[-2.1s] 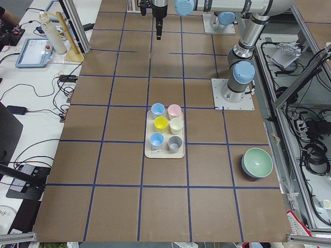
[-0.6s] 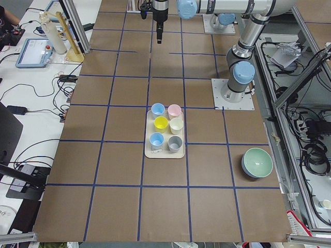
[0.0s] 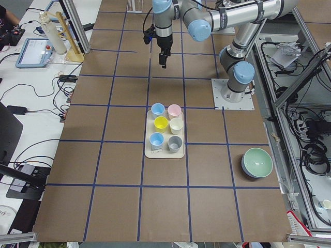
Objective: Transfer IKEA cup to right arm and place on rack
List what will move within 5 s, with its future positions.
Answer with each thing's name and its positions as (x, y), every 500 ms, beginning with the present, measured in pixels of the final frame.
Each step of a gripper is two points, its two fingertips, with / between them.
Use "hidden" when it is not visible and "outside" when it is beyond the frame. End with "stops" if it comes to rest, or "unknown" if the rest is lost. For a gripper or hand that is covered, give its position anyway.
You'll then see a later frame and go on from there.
robot's left gripper: (165, 68)/(169, 57) (170, 95)/(175, 83) (167, 109)/(173, 97) (167, 114)/(173, 102) (169, 116)/(174, 105) (169, 116)/(174, 106) (171, 118)/(175, 108) (172, 117)/(174, 111) (173, 114)/(173, 113) (172, 109)/(172, 109) (171, 90)/(171, 90)

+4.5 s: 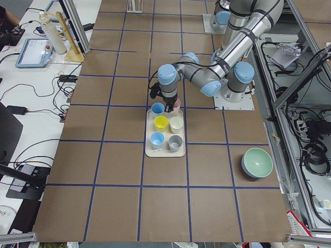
pink cup: (175, 105) hidden hidden hidden (161, 2) hidden hidden hidden hidden hidden hidden
robot's left gripper: (172, 110)/(172, 110) (171, 91)/(171, 91) (166, 61)/(166, 61) (161, 27)/(161, 27) outside outside stops

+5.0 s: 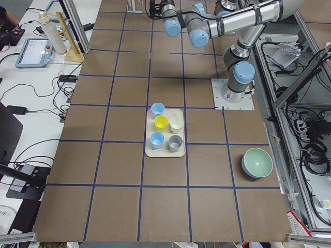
robot's left gripper: outside outside (164, 2)/outside (163, 19)/(164, 4) (160, 34)/(161, 20) (160, 41)/(161, 29) (160, 43)/(161, 32) (155, 45)/(156, 35) (153, 44)/(153, 34) stops

